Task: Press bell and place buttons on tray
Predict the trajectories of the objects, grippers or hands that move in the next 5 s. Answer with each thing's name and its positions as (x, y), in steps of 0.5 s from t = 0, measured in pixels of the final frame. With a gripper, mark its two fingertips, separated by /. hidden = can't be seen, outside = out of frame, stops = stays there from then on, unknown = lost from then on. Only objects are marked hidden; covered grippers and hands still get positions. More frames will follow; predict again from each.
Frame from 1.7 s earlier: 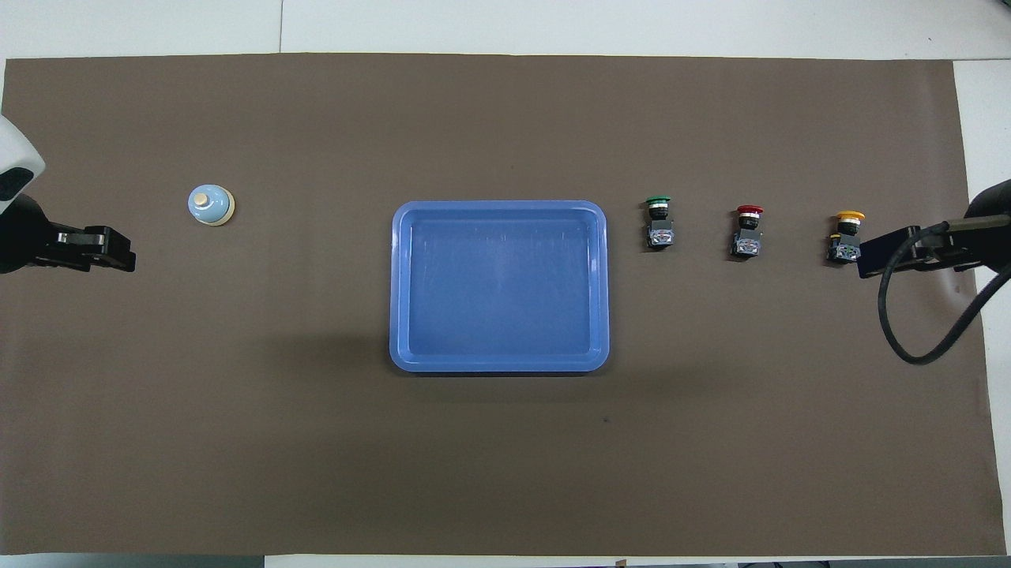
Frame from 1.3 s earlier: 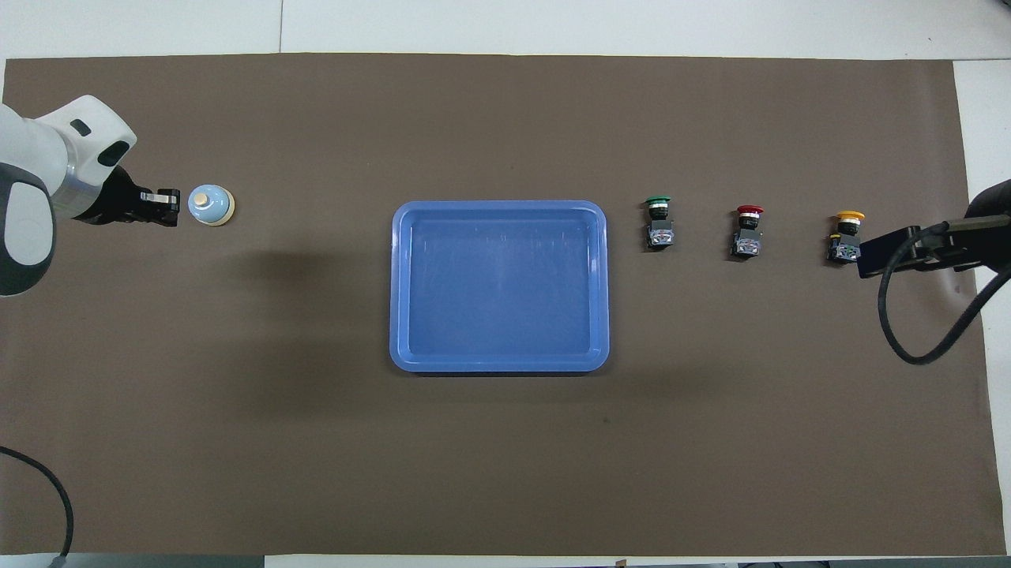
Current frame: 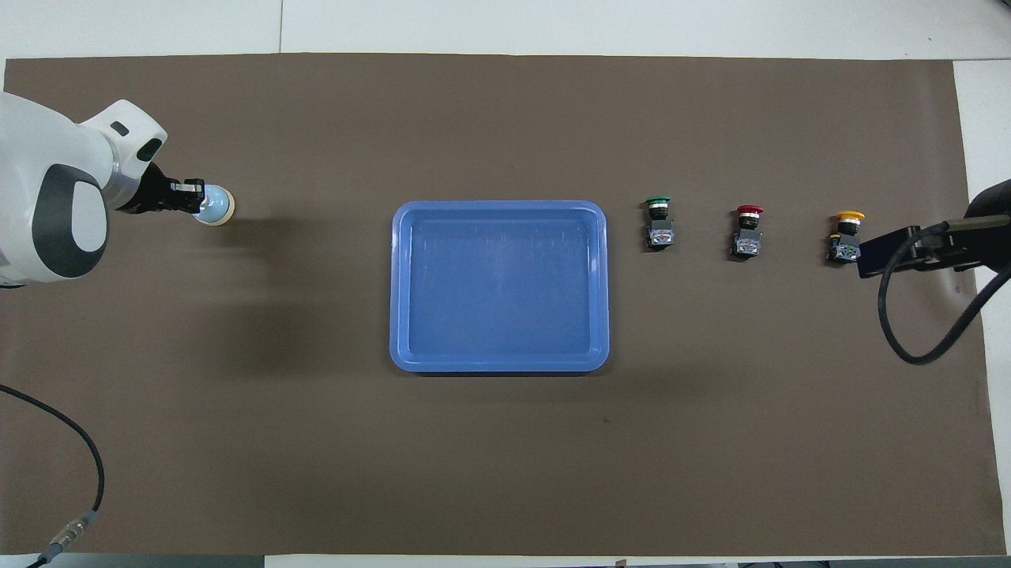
robot's left gripper: (188, 207)/(187, 207) (191, 197)/(191, 197) (190, 195)/(189, 195) (189, 190)/(189, 190) (184, 195)/(184, 195) (128, 218)/(76, 223) (93, 282)/(1, 291) (108, 283)/(18, 291) (136, 287)/(49, 287) stops
robot's right gripper: (955, 260)/(866, 267) (955, 260)/(866, 267) (955, 260)/(866, 267) (955, 260)/(866, 267) (955, 260)/(866, 267) (955, 260)/(866, 267) (955, 260)/(866, 267) (956, 271)/(867, 277) (948, 271)/(860, 279) (901, 246)/(818, 255) (770, 216)/(702, 223)

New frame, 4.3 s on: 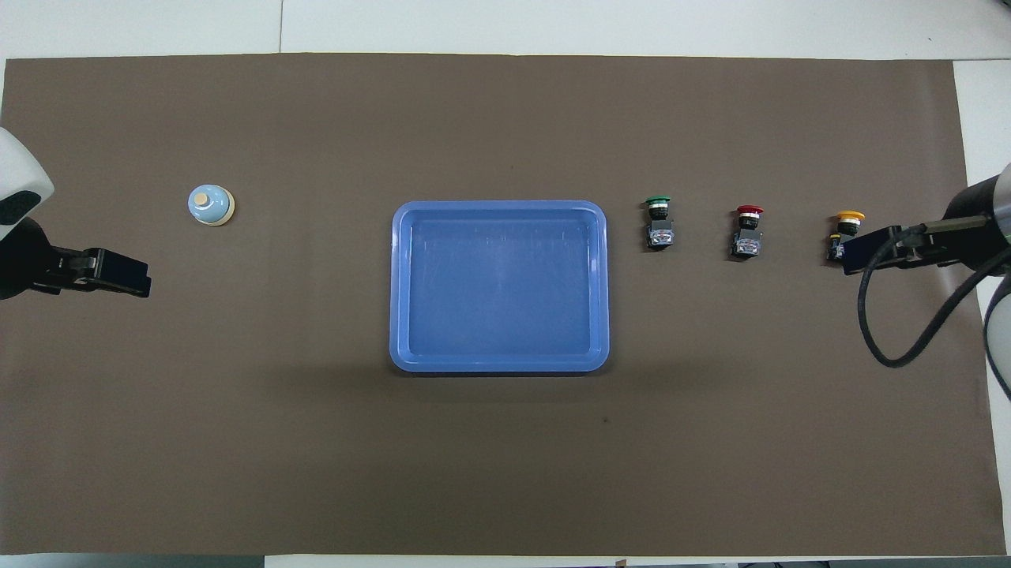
robot's right gripper: (936, 255)/(849, 263) (823, 230)/(749, 238) (720, 206)/(660, 211) (681, 210)/(628, 214) (681, 228)/(629, 232) (670, 240)/(646, 243) (669, 240)/(646, 242) (634, 235)/(608, 237) (562, 262)/(535, 264) (565, 276)/(541, 276) (569, 280)/(545, 278)

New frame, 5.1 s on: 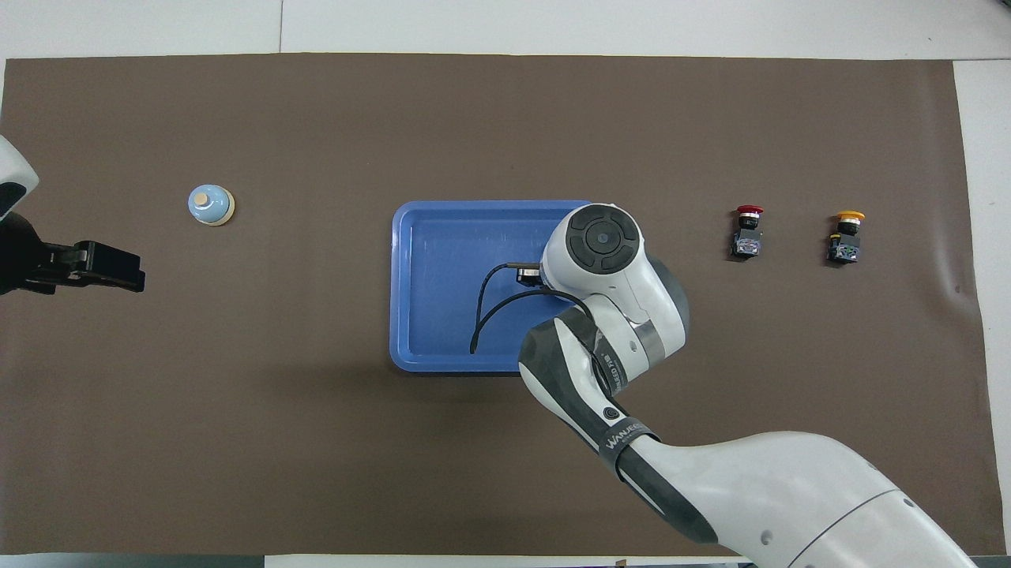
red push button: (747, 230) (747, 230) (747, 230) (747, 230) (747, 230) (744, 230) (739, 212) hidden hidden hidden (502, 275)
robot's right gripper: (569, 284)/(545, 281) (591, 280)/(540, 273) (738, 219)/(673, 203) (798, 225)/(739, 210) (768, 236)/(715, 223) (748, 235)/(726, 230) (749, 220)/(726, 215) (622, 228)/(596, 223) (506, 269)/(481, 265) (517, 278)/(495, 273) (542, 282)/(492, 268)

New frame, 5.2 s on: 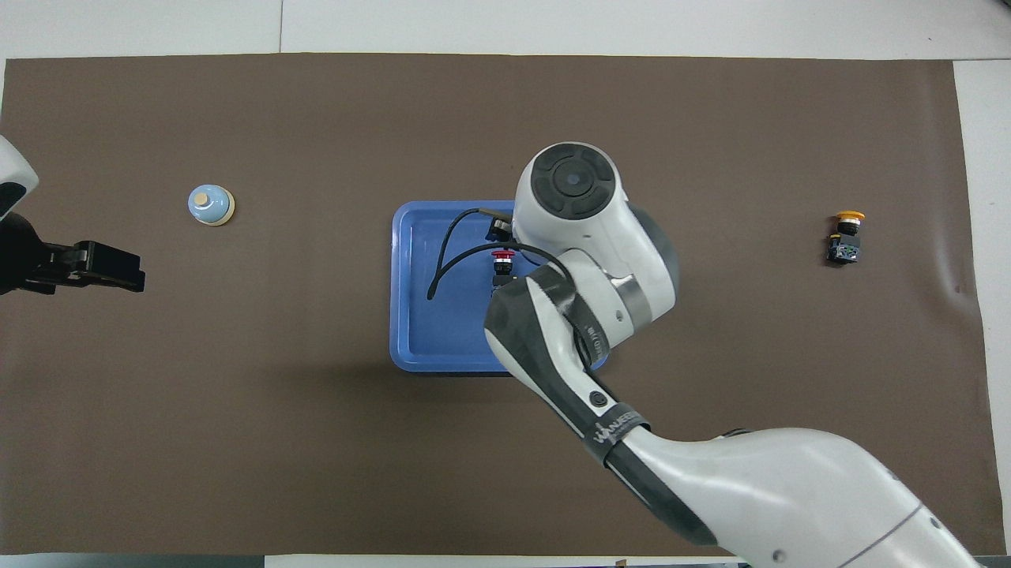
yellow push button: (847, 237) (847, 237) (847, 237) (847, 237) (847, 237) (835, 228) (759, 213) (665, 207) hidden hidden hidden
robot's right gripper: (570, 261)/(514, 241) (768, 195)/(704, 176) (899, 216)/(838, 205) (883, 242)/(827, 231) (872, 251)/(827, 243) (851, 247)/(827, 243) (796, 217)/(768, 214) (603, 247)/(575, 244) (471, 288)/(446, 285) (465, 295)/(441, 293) (507, 275)/(450, 265)

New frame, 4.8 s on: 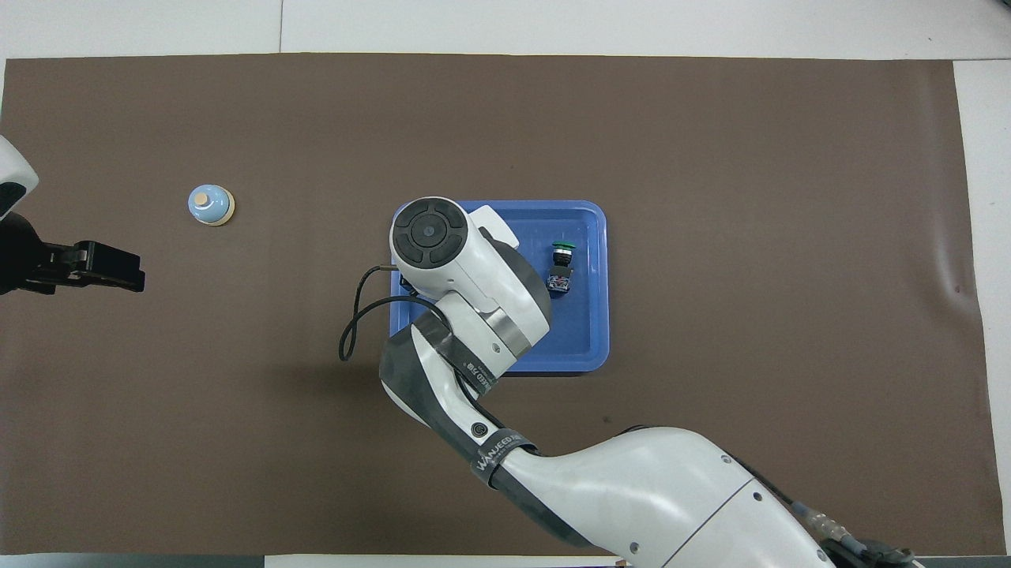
robot's left gripper: (132, 283)/(45, 288) (132, 283)/(45, 288) (132, 283)/(45, 288) (132, 283)/(45, 288) (133, 283)/(47, 287) (138, 237)/(99, 240) (196, 195)/(196, 196) (202, 195)/(202, 195) (192, 196)/(192, 196) stops
robot's right gripper: (481, 294)/(437, 289) (629, 209)/(563, 191) (798, 185)/(723, 181) (900, 212)/(817, 214) (937, 258)/(851, 265) (944, 255)/(858, 261) (955, 259)/(868, 263) stops

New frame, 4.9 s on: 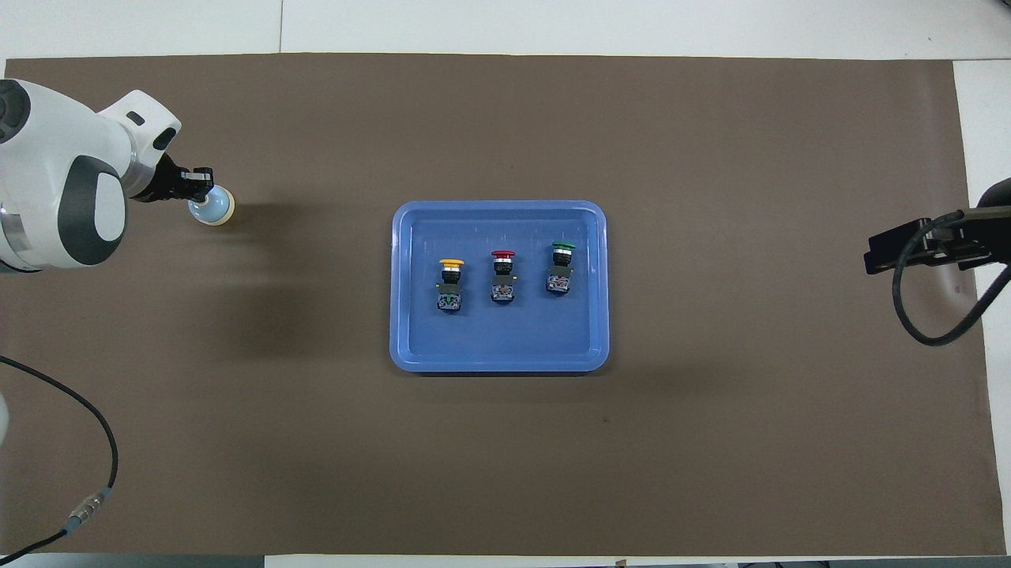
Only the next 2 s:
robot's left gripper: (192, 196)/(192, 196) (157, 189)/(157, 190) (117, 219)/(58, 224) (135, 242)/(46, 249) (142, 262)/(55, 269)

